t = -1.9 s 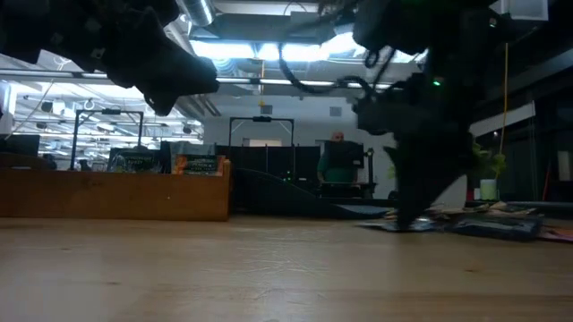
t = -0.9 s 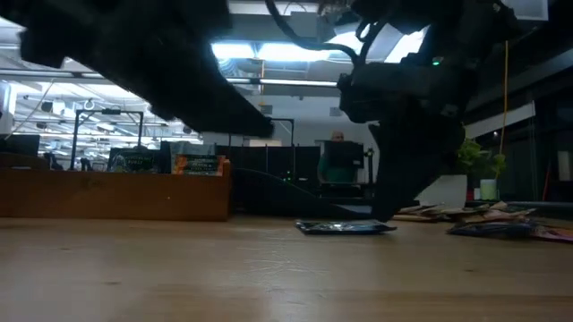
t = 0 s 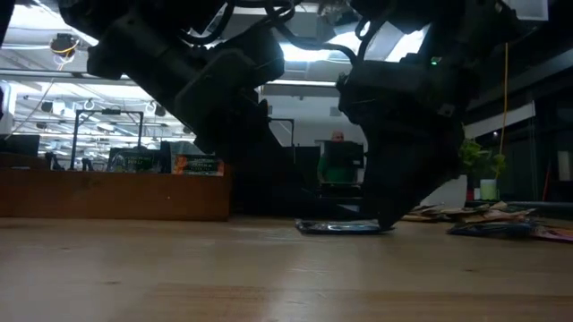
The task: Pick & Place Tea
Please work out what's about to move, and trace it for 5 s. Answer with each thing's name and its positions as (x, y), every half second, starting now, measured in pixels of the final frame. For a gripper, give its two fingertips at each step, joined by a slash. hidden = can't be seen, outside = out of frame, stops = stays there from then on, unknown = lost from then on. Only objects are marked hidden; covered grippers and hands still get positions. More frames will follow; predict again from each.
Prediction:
dark purple tea packet: (346, 227) (337, 226) (328, 224) (362, 227) (364, 228) (344, 230) (334, 233) stops
robot's left gripper: (299, 187)/(299, 187) (297, 190)/(297, 190) (297, 188)/(298, 188) (297, 189)/(297, 189) (295, 191)/(295, 191) (295, 191)/(295, 191) (291, 174)/(291, 174) (285, 160)/(285, 160) (298, 159)/(298, 159) (297, 179)/(297, 179) (291, 187)/(291, 187)
robot's right gripper: (363, 217)/(382, 226) (367, 247)/(382, 247) (371, 250)/(380, 248) (372, 249)/(373, 249) (369, 249)/(373, 249) (364, 248)/(373, 248) (331, 209)/(339, 211) (335, 188)/(342, 198) (347, 198)/(354, 207) (357, 204)/(364, 212) (449, 236)/(450, 235)

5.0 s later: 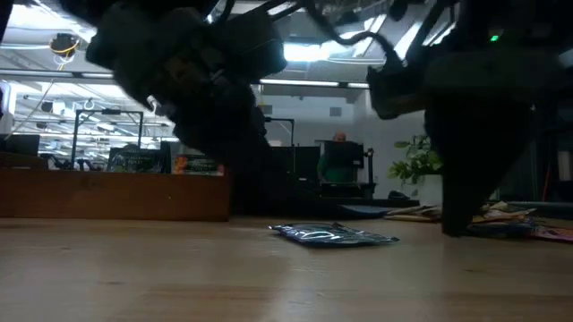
dark purple tea packet: (333, 234) (333, 234) (333, 234) (333, 232) (333, 232) (334, 230) (327, 221) (321, 215) (308, 200) (286, 167) (271, 131)
robot's left gripper: (291, 187)/(291, 187) (293, 185)/(293, 185) (304, 224)/(304, 224) (303, 233)/(303, 233) (302, 233)/(302, 233) (311, 228)/(311, 228) (311, 224)/(311, 224) (282, 172)/(280, 172) (280, 186)/(281, 180) (274, 190)/(274, 186) (263, 173)/(263, 172)
robot's right gripper: (449, 236)/(450, 235) (447, 209)/(448, 210) (439, 204)/(440, 205) (399, 185)/(405, 190) (376, 218)/(398, 231) (355, 222)/(373, 240) (358, 229)/(359, 230) (355, 226)/(355, 226) (343, 215)/(343, 215) (318, 184)/(318, 184) (322, 189)/(327, 192)

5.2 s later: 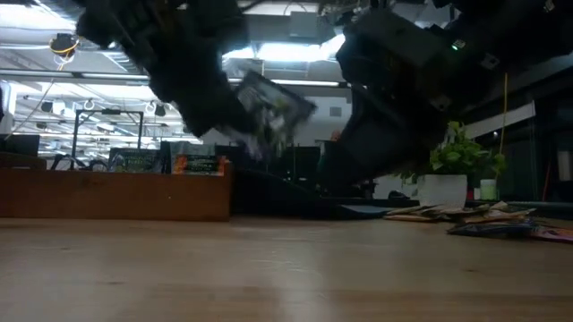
dark purple tea packet: (265, 116) (240, 50) (235, 25) (214, 20) (212, 18) (217, 16) (226, 26) (231, 46) (232, 65) (232, 73) (231, 76)
robot's left gripper: (249, 128)/(249, 127) (236, 54)/(235, 53) (240, 44)/(240, 43) (209, 37)/(209, 36) (212, 30)/(211, 28) (220, 41)/(219, 39) (231, 35)/(231, 33) (232, 46)/(228, 33) (235, 60)/(229, 37) (253, 71)/(248, 49) (255, 67)/(250, 47)
robot's right gripper: (317, 184)/(323, 189) (248, 97)/(254, 108) (228, 54)/(239, 77) (245, 29)/(254, 46) (244, 23)/(249, 36) (241, 12)/(251, 37) (245, 23)/(247, 30) (250, 52)/(250, 52) (247, 57)/(247, 57) (253, 76)/(253, 77) (251, 78)/(251, 79)

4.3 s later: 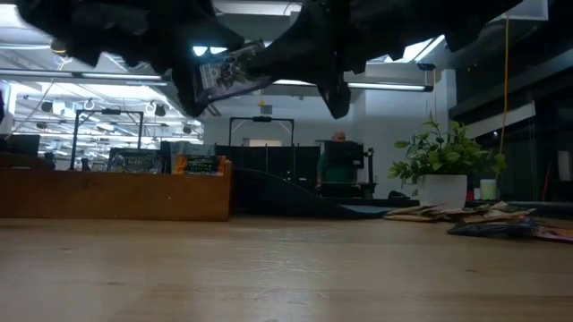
dark purple tea packet: (233, 72) (232, 75) (231, 77) (225, 82) (197, 99) (169, 116) (150, 129) (141, 155) (135, 176) stops
robot's left gripper: (248, 68)/(243, 45) (253, 69)/(248, 48) (255, 61)/(252, 52) (248, 54)/(248, 53) (221, 68)/(221, 68) (171, 90)/(171, 90) (152, 99)/(152, 99) (151, 115)/(151, 113) (152, 112)/(153, 105) (168, 57)/(166, 50) (178, 91)/(177, 90)
robot's right gripper: (250, 70)/(250, 70) (252, 77)/(252, 78) (250, 76)/(251, 77) (251, 76)/(252, 83) (267, 94)/(275, 118) (267, 85)/(277, 107) (267, 87)/(279, 108) (267, 87)/(279, 108) (269, 92)/(281, 112) (329, 169)/(341, 184) (436, 169)/(436, 170)

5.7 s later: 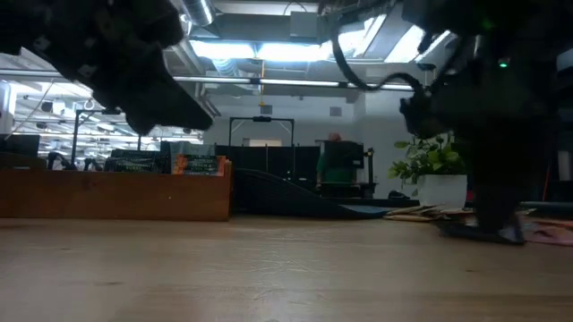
dark purple tea packet: (482, 231) (351, 231) (279, 226) (275, 226) (271, 226) (264, 224) (255, 223) (250, 222) (246, 222) (255, 222) (259, 221)
red-orange tea packet: (546, 233) (514, 239) stops
robot's left gripper: (210, 125)/(210, 125) (253, 142)/(253, 142) (266, 146)/(266, 146) (253, 168)/(253, 168) (256, 216)/(256, 216) (237, 235)/(237, 235) (217, 249)/(217, 249) (215, 249)/(215, 249) (214, 247)/(214, 248) (236, 234)/(236, 234) (244, 228)/(244, 228)
robot's right gripper: (485, 240)/(486, 240) (359, 238)/(360, 238) (291, 217)/(291, 217) (298, 175)/(300, 175) (325, 170)/(330, 173) (343, 207)/(348, 206) (376, 236)/(378, 232) (373, 161)/(373, 170) (330, 163)/(343, 187) (314, 178)/(330, 199) (302, 190)/(319, 212)

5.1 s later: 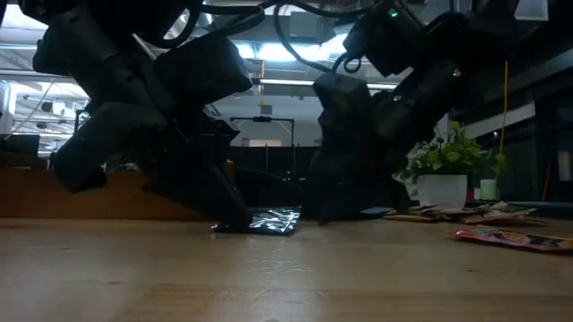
dark purple tea packet: (260, 221) (258, 219) (251, 211) (235, 194) (219, 177) (205, 152) (201, 143) (174, 110) (126, 80) (136, 126) (137, 143)
robot's left gripper: (246, 227)/(246, 227) (248, 225)/(248, 225) (250, 223)/(250, 223) (249, 164)/(249, 162) (230, 150)/(234, 138) (220, 155)/(221, 144) (209, 149)/(209, 148) (173, 99)/(173, 98) (135, 82)/(135, 82) (136, 135)/(136, 135) (140, 156)/(140, 156)
robot's right gripper: (299, 200)/(316, 220) (275, 196)/(288, 211) (282, 204)/(283, 205) (288, 208)/(288, 208) (242, 145)/(242, 145) (225, 116)/(225, 116) (227, 116)/(227, 117) (235, 126)/(237, 134) (242, 133)/(245, 145) (248, 141)/(251, 151) (249, 142)/(252, 152)

